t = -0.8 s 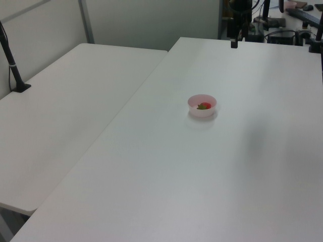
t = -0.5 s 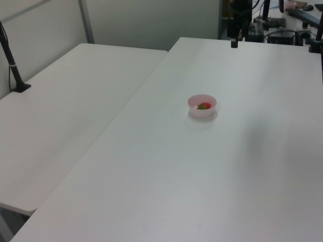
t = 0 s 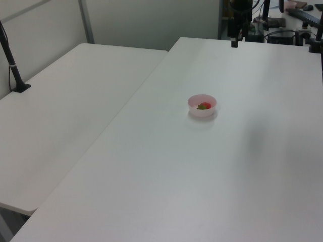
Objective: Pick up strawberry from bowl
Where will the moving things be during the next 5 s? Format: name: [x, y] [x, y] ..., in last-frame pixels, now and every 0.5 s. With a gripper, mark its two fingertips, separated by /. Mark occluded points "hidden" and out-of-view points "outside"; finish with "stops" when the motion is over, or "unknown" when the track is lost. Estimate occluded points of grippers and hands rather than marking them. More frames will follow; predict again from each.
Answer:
gripper: [245, 37]/[235, 47] [240, 38]/[230, 48] [230, 46]/[220, 56] [226, 53]/[217, 64] [219, 56]/[209, 67] [210, 69]/[201, 78] [210, 81]/[199, 88] [212, 91]/[200, 95] [211, 99]/[198, 102] [210, 103]/[197, 106] [209, 107]/[195, 110]

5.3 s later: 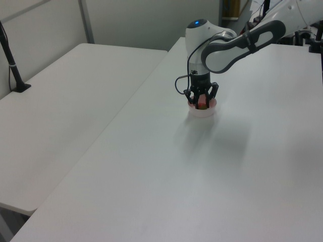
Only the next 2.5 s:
red strawberry: [203, 106] [206, 94] [214, 81] [215, 82] [216, 87] [218, 88]
gripper: [207, 107]/[197, 109] [210, 93]/[201, 96] [218, 78]/[212, 83] [218, 80]/[214, 84] [219, 72]/[212, 81] [228, 44]/[219, 53]

